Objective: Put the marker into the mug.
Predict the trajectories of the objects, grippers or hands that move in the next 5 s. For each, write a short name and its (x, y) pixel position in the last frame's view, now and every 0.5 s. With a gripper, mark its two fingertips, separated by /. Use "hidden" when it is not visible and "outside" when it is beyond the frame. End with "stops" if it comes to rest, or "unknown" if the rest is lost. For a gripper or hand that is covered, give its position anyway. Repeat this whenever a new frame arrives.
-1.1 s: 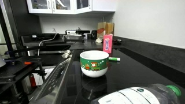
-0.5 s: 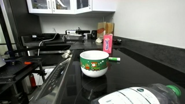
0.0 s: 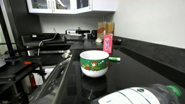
green and white marker: (112, 59) (112, 59) (112, 59) (112, 59) (112, 59) (112, 59) (112, 58) (117, 58) (123, 55) (131, 51) (132, 47)
gripper: outside (89, 25)/(92, 24) (101, 43)/(102, 40) (109, 52)/(109, 49) (110, 57)/(109, 53) (112, 58)/(111, 56) (112, 60)/(111, 58) (116, 60)/(116, 59) (124, 56)/(124, 56) (132, 52)/(134, 52) (130, 50)/(133, 50)

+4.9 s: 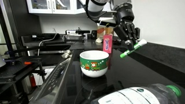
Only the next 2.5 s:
green and white marker: (134, 49) (122, 40) (103, 38) (95, 45) (92, 52) hidden
gripper: (133, 50)/(136, 50) (120, 41)/(124, 41) (101, 39)/(105, 39) (93, 46)/(97, 47) (88, 52)/(94, 54) (86, 46)/(101, 48)

